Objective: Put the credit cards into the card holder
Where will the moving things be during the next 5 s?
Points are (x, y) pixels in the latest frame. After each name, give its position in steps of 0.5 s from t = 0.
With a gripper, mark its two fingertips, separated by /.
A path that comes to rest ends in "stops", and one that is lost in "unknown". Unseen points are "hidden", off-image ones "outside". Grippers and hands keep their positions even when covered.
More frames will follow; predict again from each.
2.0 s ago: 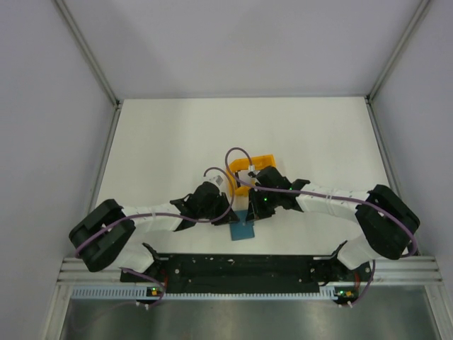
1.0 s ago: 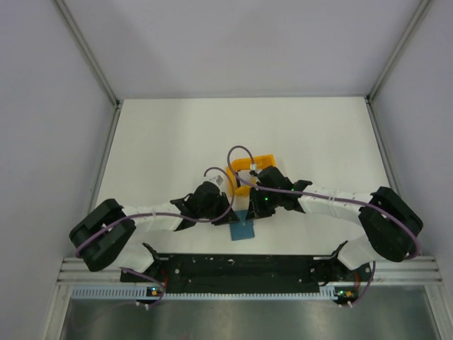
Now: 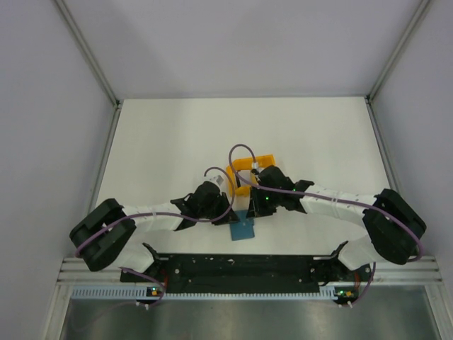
robot's right gripper: (247, 216)/(249, 216) (243, 219)/(249, 217) (244, 218)/(250, 216) (246, 220)/(248, 219) (246, 220)/(246, 220) (245, 220)/(245, 220) (244, 220)/(244, 220) stops

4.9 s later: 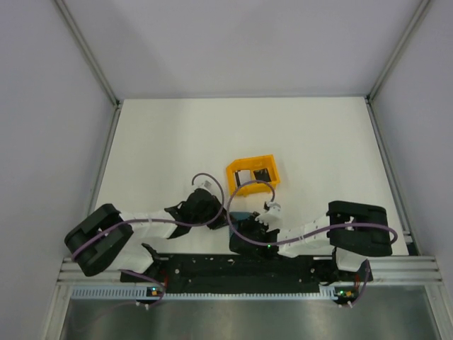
blue card holder: (241, 226) (240, 226) (241, 228) (243, 232) (248, 233) (248, 233) (248, 232) (249, 222) (250, 214) (251, 211) (252, 210)
robot's left gripper: (235, 221)/(236, 220) (234, 216)/(234, 216) (235, 220)/(236, 220) (235, 223)/(236, 222) (230, 222)/(231, 221) (237, 222)/(238, 222) (230, 231)/(233, 231) (234, 233)/(237, 232) (240, 214)/(242, 213) stops
robot's right gripper: (242, 222)/(242, 222) (237, 221)/(237, 221) (237, 225)/(237, 225) (239, 228)/(239, 228) (250, 215)/(253, 217) (258, 225)/(264, 225) (256, 236)/(269, 237) (248, 232)/(257, 234) (251, 216)/(261, 217) (249, 199)/(260, 199) (249, 207)/(258, 206)

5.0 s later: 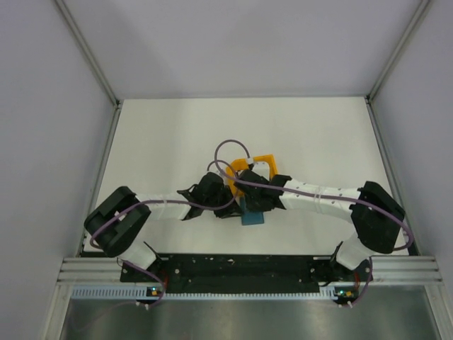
robot's right gripper: (249, 207)/(258, 206) (252, 205)/(257, 204) (252, 206)/(257, 206) (251, 206)/(261, 205) (254, 207)/(259, 206) (258, 206)/(258, 206) (254, 206)/(254, 206) (253, 207)/(253, 207) (252, 207)/(252, 207) (252, 208)/(252, 208) (248, 205)/(248, 205)

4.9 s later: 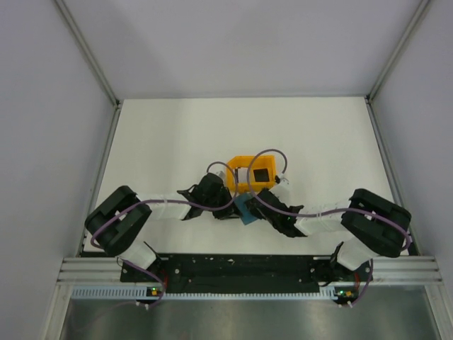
blue card holder: (248, 208) (251, 215) (253, 220) (259, 223) (262, 225) stops
robot's left gripper: (240, 216)/(242, 215) (239, 215)/(241, 214) (243, 207)/(245, 207) (247, 217)/(249, 216) (250, 217)/(253, 216) (252, 218)/(255, 218) stops
robot's right gripper: (248, 206)/(248, 206) (251, 211)/(251, 211) (254, 215)/(254, 215) (262, 217)/(262, 217) (264, 218)/(266, 218) (264, 217)/(266, 217) (267, 219)/(267, 219) (266, 219)/(266, 219) (262, 219)/(262, 219) stops

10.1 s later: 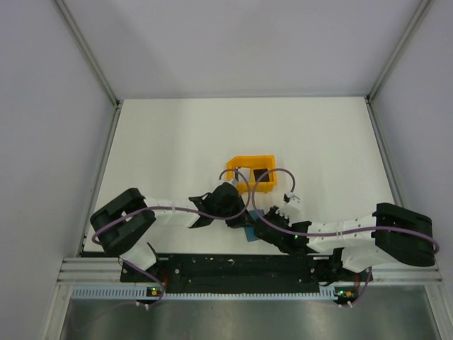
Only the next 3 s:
robot's left gripper: (253, 223)/(255, 223) (254, 224)/(256, 223) (256, 225)/(256, 225) (257, 226)/(257, 226) (257, 227)/(257, 227) (255, 222)/(256, 222) (230, 206)/(241, 204)
robot's right gripper: (259, 221)/(259, 221) (260, 221)/(260, 221) (260, 221)/(260, 221) (261, 220)/(261, 220) (261, 220)/(261, 220) (266, 220)/(272, 221) (294, 196)/(309, 202)

